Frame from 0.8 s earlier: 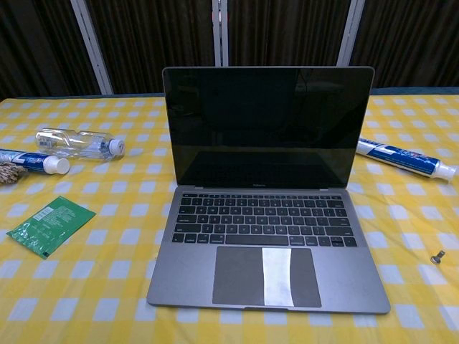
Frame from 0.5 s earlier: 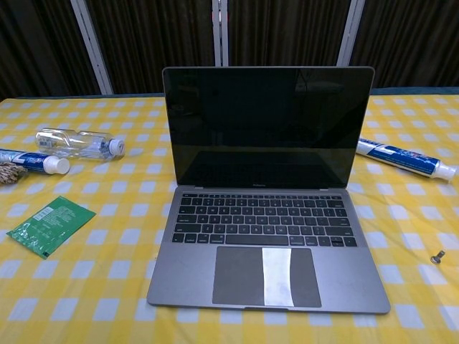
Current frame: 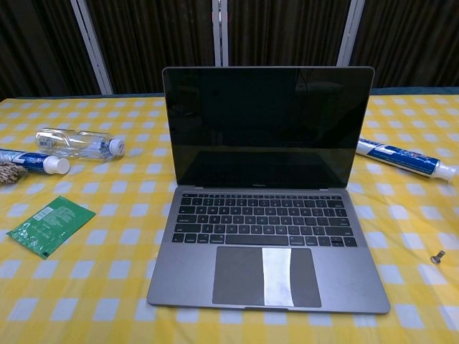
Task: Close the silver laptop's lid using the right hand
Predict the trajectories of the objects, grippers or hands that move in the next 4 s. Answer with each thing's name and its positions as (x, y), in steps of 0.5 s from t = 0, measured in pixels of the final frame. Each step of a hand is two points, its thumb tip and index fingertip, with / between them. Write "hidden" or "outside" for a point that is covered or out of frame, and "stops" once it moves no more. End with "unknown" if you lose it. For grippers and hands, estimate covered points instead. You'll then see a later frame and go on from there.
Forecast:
silver laptop: (267, 191) (267, 191) (267, 191) (267, 192) (267, 205) (268, 236) (268, 251) stops
five-fingered robot hand: outside (430, 18)/(361, 23) (384, 37)/(329, 48) (356, 47)/(308, 66) (352, 60)/(298, 88) (352, 105)/(288, 138) (346, 189)/(285, 219) (352, 235)/(289, 254) (356, 271)/(293, 281)

